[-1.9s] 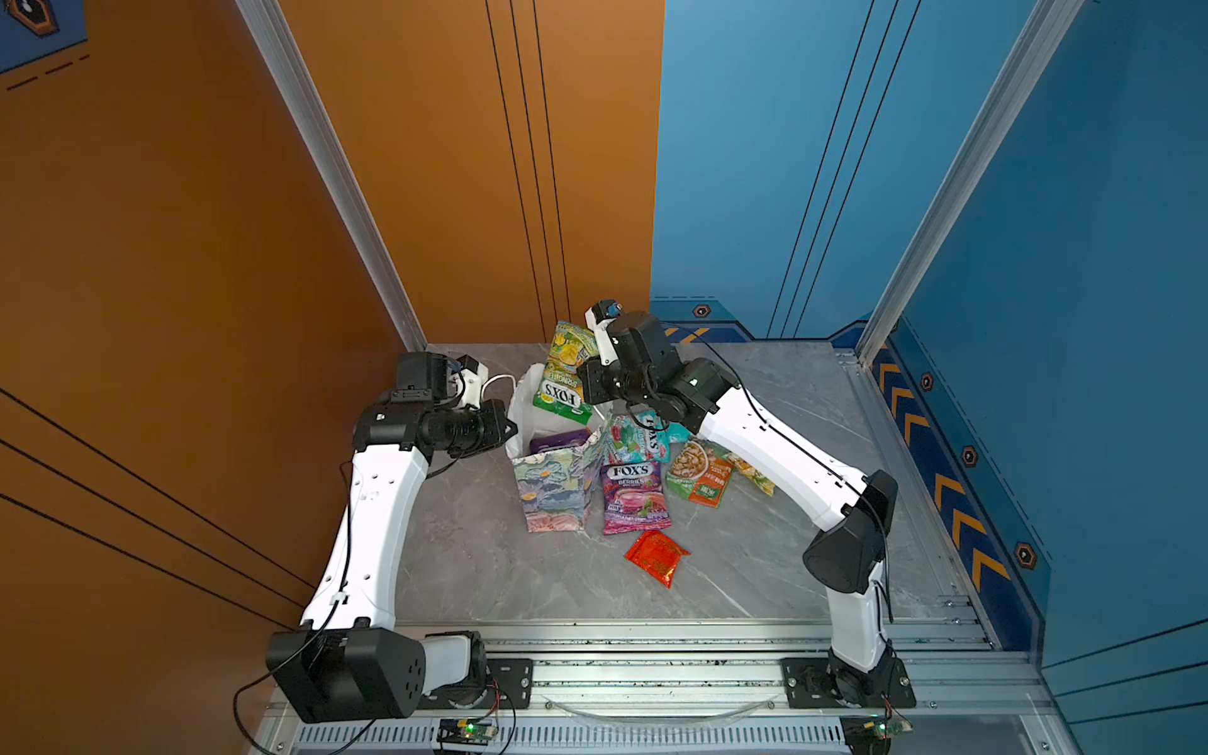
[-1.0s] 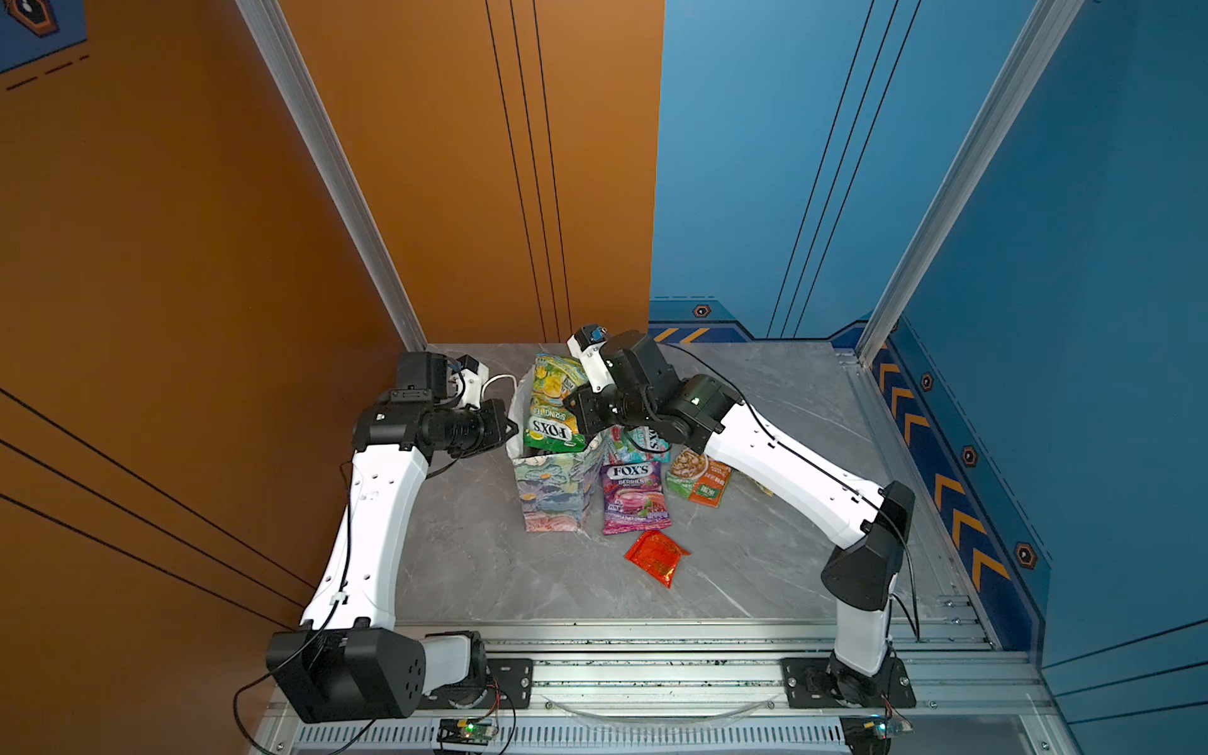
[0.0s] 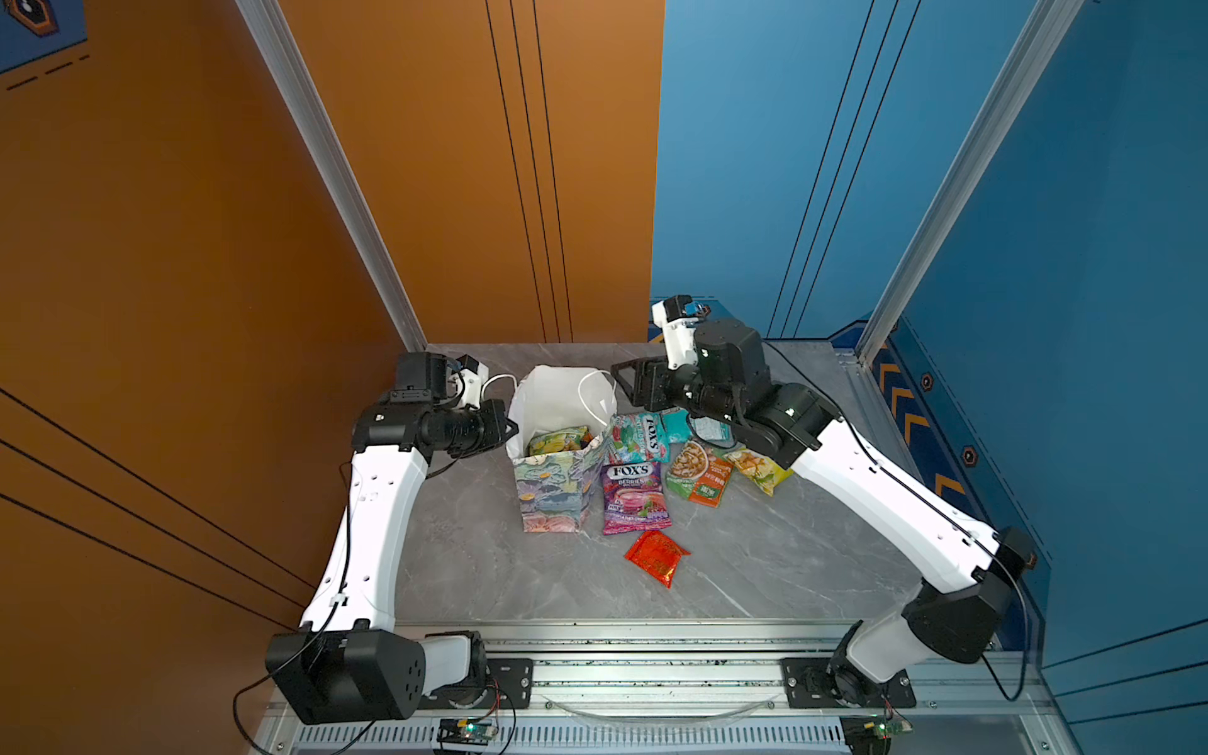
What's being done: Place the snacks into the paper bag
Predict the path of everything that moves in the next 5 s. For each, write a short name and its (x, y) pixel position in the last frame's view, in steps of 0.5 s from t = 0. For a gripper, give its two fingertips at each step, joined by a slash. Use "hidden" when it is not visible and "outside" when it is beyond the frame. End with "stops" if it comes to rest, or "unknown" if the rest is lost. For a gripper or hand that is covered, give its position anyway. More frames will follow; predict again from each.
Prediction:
pink Fox's candy bag: (634, 496) (634, 496) (634, 496) (634, 496) (634, 496) (633, 496) (632, 495) (641, 488) (657, 464) (671, 419) (665, 372)
right gripper: (611, 366)/(623, 394) (691, 423)/(697, 444) (678, 466)/(685, 483) (658, 480)/(667, 494) (648, 487)/(655, 499) (646, 492)/(650, 499) (648, 490)/(652, 495) (654, 478)/(656, 484) (667, 455)/(669, 460) (680, 414)/(682, 420) (676, 371)/(678, 376)

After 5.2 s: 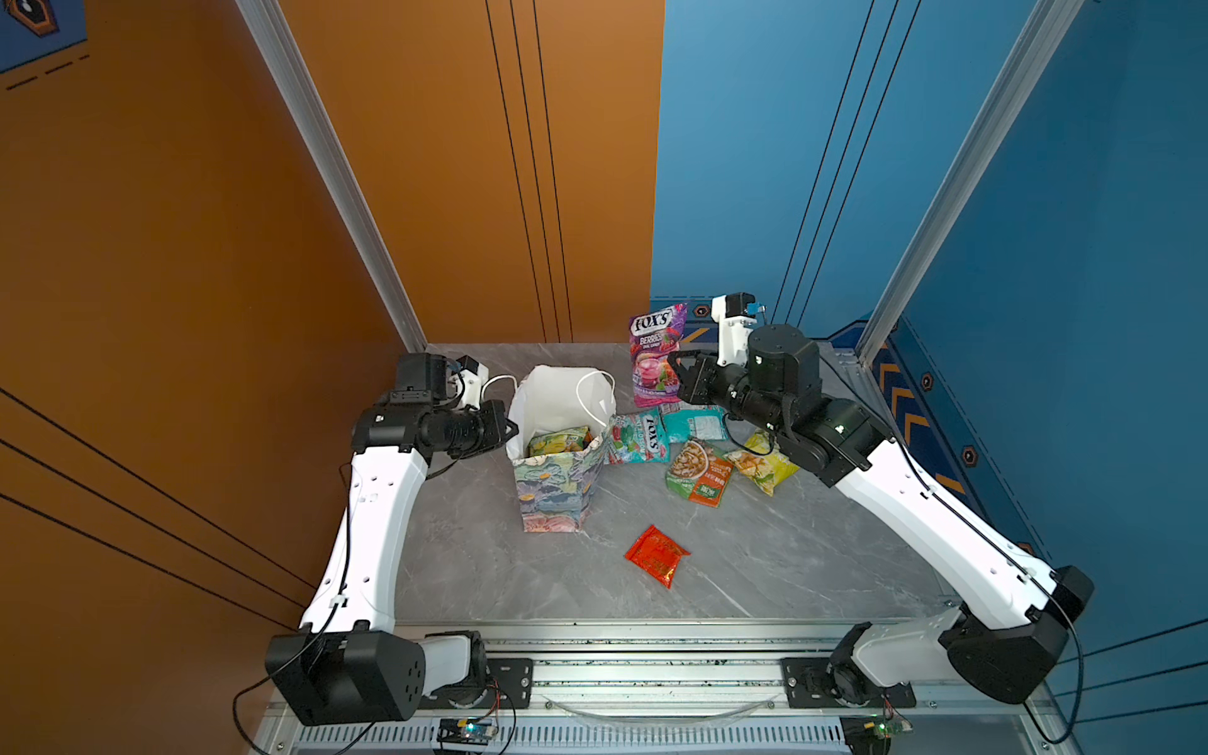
pink Fox's candy bag: (657, 357) (611, 349) (560, 340) (536, 338) (544, 348) (547, 362) (539, 384) (544, 401) (549, 403) (562, 396) (559, 404)
right gripper: (668, 357)/(670, 362) (620, 351)/(622, 358) (569, 345)/(571, 352) (542, 347)/(544, 354) (542, 363)/(546, 368) (542, 375)/(546, 380) (531, 395)/(535, 401) (545, 408)/(548, 414) (553, 410)/(557, 416) (568, 401)/(570, 409) (565, 409)/(567, 417)

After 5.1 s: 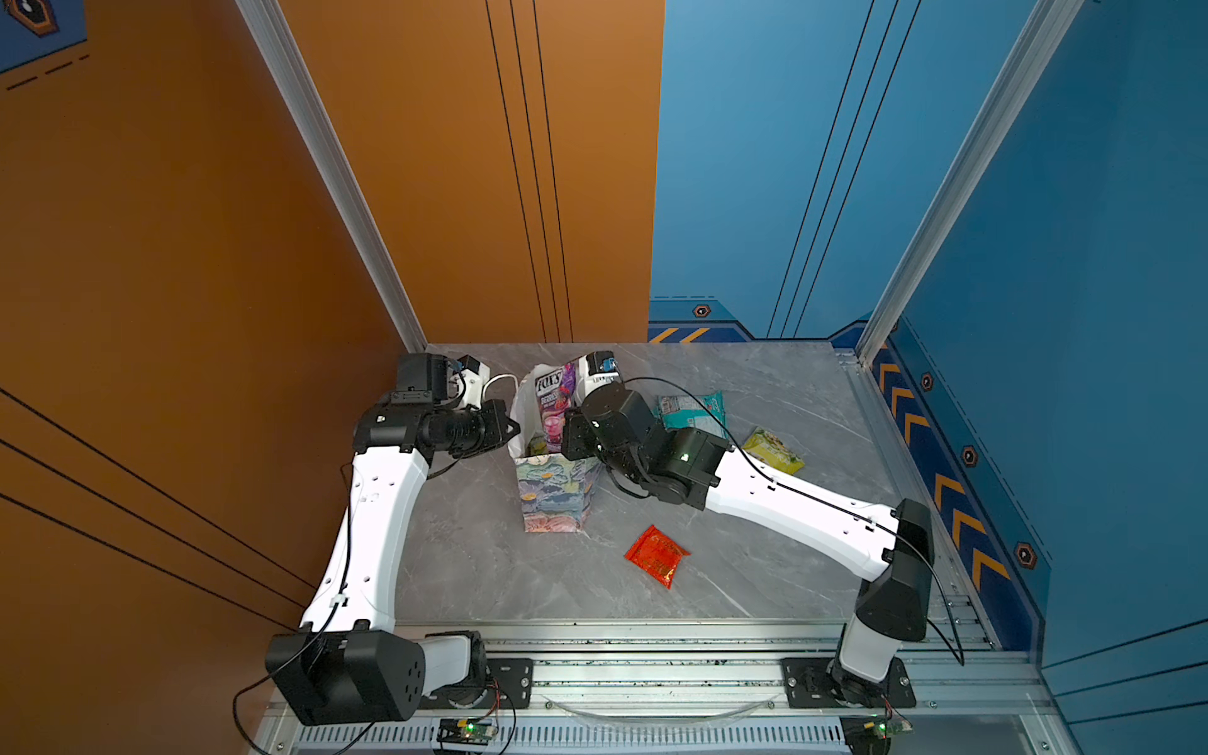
pink Fox's candy bag: (559, 406) (559, 407) (555, 411) (558, 436) (559, 445) stops
right gripper: (564, 411)/(566, 419) (561, 403)/(564, 414) (547, 393)/(555, 411) (605, 375)/(614, 409) (642, 392)/(648, 428) (663, 431)/(664, 462) (666, 428)/(662, 453) (661, 415)/(655, 438) (663, 422)/(661, 444) (665, 427)/(662, 448) (665, 441)/(662, 460)

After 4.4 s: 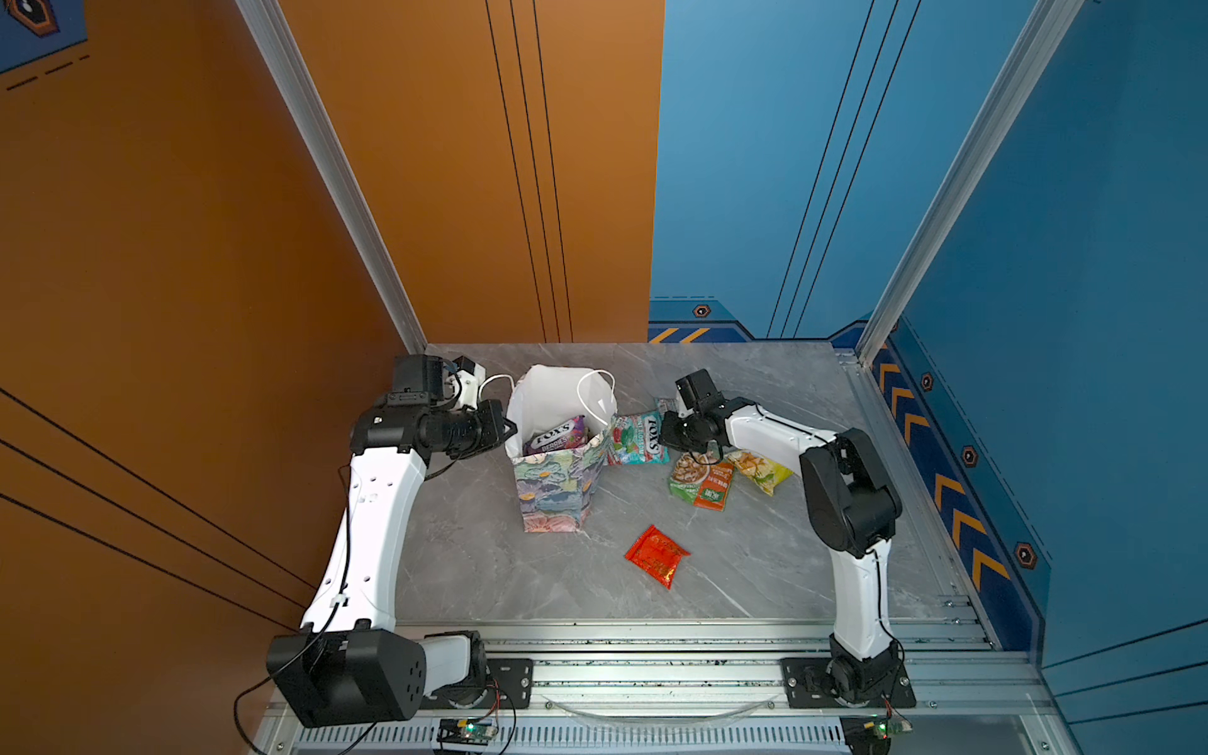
teal Fox's candy bag: (634, 438) (635, 447) (636, 455) (636, 461) (636, 461) (634, 469) (632, 484) (632, 487) (632, 490) (630, 493) (623, 487)
right gripper: (664, 425)/(662, 445) (665, 438)/(662, 458) (666, 452)/(662, 470) (665, 462)/(662, 478) (662, 468)/(660, 482) (655, 480)/(652, 494) (644, 494)/(639, 513) (647, 482)/(641, 500) (650, 471)/(644, 488) (644, 472)/(638, 487) (634, 478)/(632, 483)

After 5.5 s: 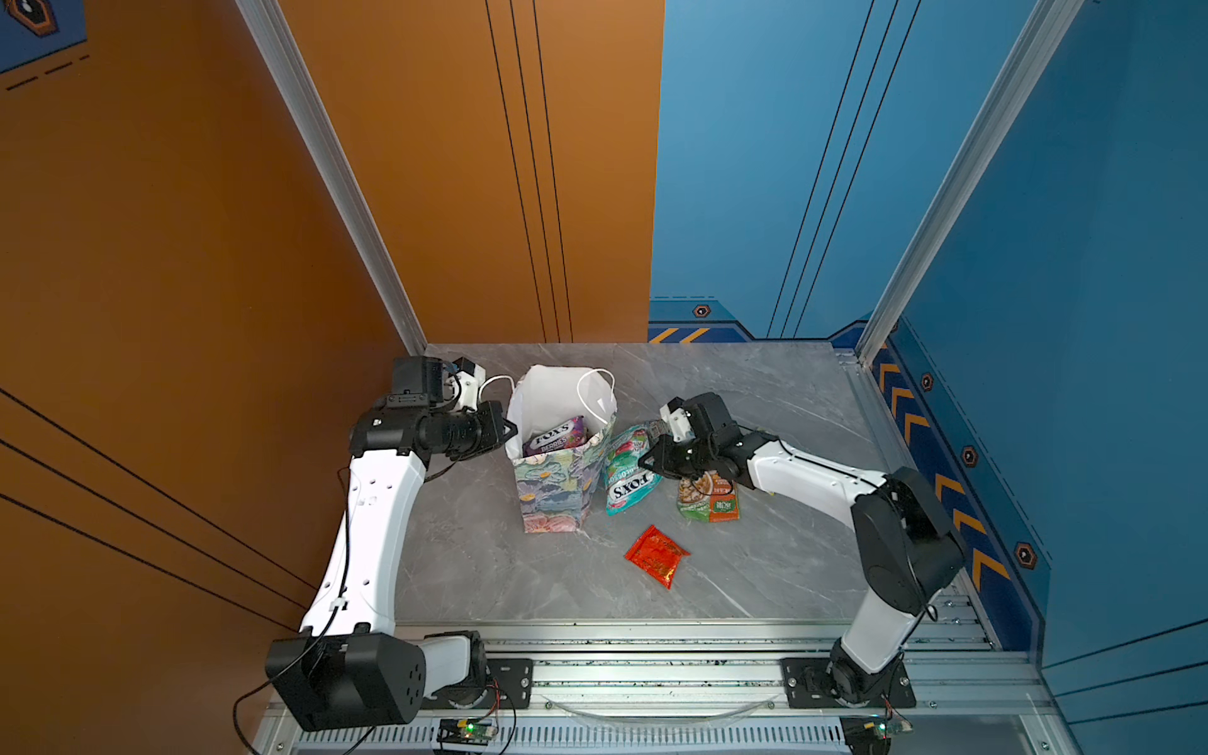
teal Fox's candy bag: (634, 468) (661, 402) (621, 336) (592, 367) (563, 398) (561, 408) (562, 409) (556, 420) (555, 434) (555, 448) (563, 451)
right gripper: (640, 459)/(638, 464) (674, 398)/(676, 404) (638, 338)/(640, 344) (603, 367)/(606, 373) (568, 396)/(571, 402) (574, 402)/(578, 408) (580, 408)/(584, 414) (575, 421)/(579, 427) (572, 434)/(576, 440) (569, 446)/(580, 455) (601, 430)/(628, 448)

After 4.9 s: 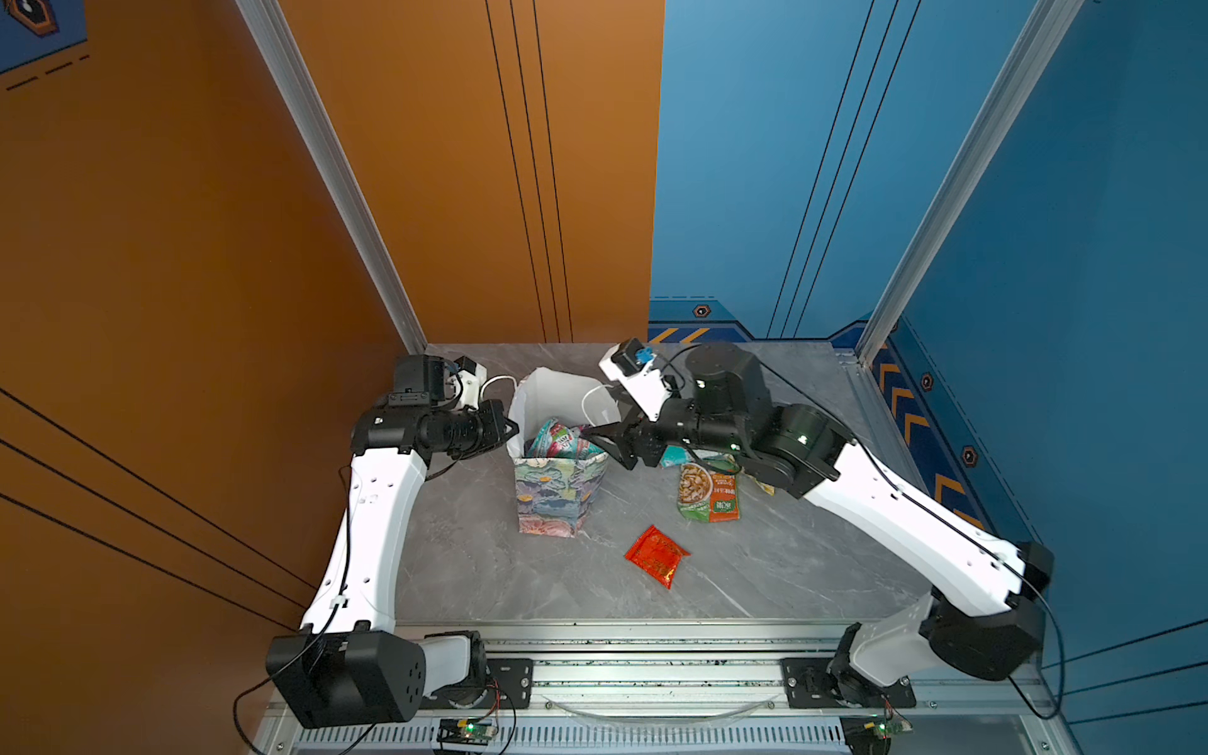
teal snack pouch with white label: (683, 436) (683, 436) (683, 436) (683, 436) (683, 436) (681, 437) (670, 433) (676, 419) (668, 391) (661, 345) (617, 296)
right gripper: (581, 432)/(611, 447) (679, 419)/(693, 449) (718, 419)/(724, 441) (715, 410)/(717, 429) (711, 412)/(711, 431) (704, 420)/(704, 432) (695, 412)/(695, 420) (681, 390)/(682, 398) (670, 361)/(672, 368) (666, 317)/(668, 325) (619, 266)/(621, 274)

